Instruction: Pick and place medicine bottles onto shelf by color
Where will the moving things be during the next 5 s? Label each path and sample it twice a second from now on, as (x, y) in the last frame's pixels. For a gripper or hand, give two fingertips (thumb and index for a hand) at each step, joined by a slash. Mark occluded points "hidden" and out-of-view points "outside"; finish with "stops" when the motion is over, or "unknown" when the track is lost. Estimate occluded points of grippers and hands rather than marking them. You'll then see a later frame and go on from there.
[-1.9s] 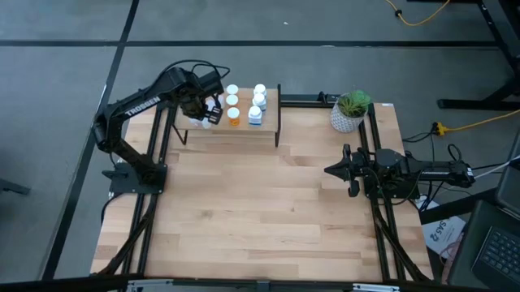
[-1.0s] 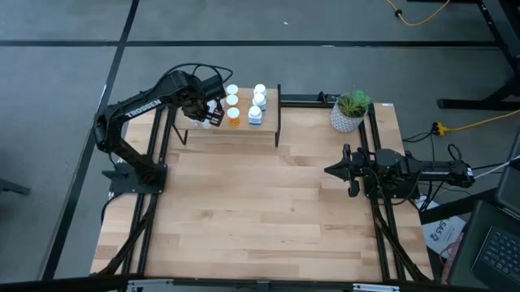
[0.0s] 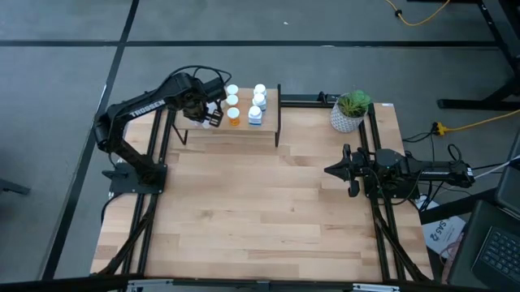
human hand: outside outside outside (193, 290)/(203, 286) (193, 290)/(202, 288) (196, 290)/(207, 287) (196, 289)/(209, 282) (194, 287)/(208, 279) (193, 286)/(207, 277) stops
robot's left gripper: (199, 117)/(199, 117) (206, 117)/(206, 117) (202, 110)/(202, 110) (208, 105)/(208, 105) (209, 103)/(209, 103) (226, 102)/(226, 102) (223, 102)/(223, 102) (222, 97)/(222, 97) (221, 95)/(221, 95) (221, 95)/(221, 95) (214, 95)/(214, 95)

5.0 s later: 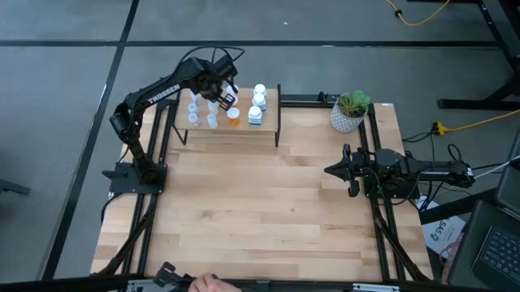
robot's left gripper: (214, 95)/(214, 95) (209, 84)/(209, 84) (206, 106)/(206, 106) (206, 140)/(206, 140) (211, 164)/(211, 164) (209, 169)/(209, 169) (211, 173)/(211, 173) stops
robot's right gripper: (324, 171)/(324, 170) (324, 171)/(324, 170) (324, 171)/(324, 170) (324, 171)/(324, 170) (324, 171)/(324, 170) (324, 171)/(324, 170) (325, 167)/(325, 167) (342, 154)/(341, 153) (330, 105)/(330, 104) (261, 87)/(261, 86) (242, 104)/(242, 104)

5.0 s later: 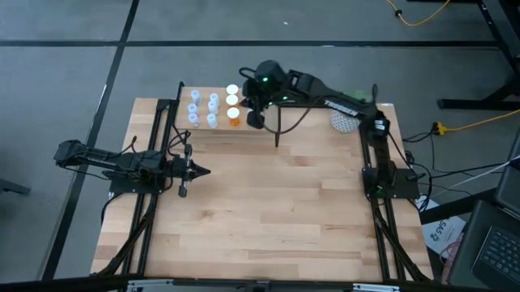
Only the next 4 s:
robot's right gripper: (242, 104)/(242, 104) (241, 110)/(241, 110) (247, 111)/(247, 111) (242, 106)/(242, 106) (268, 136)/(268, 135) (283, 172)/(282, 172) (316, 181)/(316, 180) (330, 180)/(329, 180) (330, 180)/(330, 180)

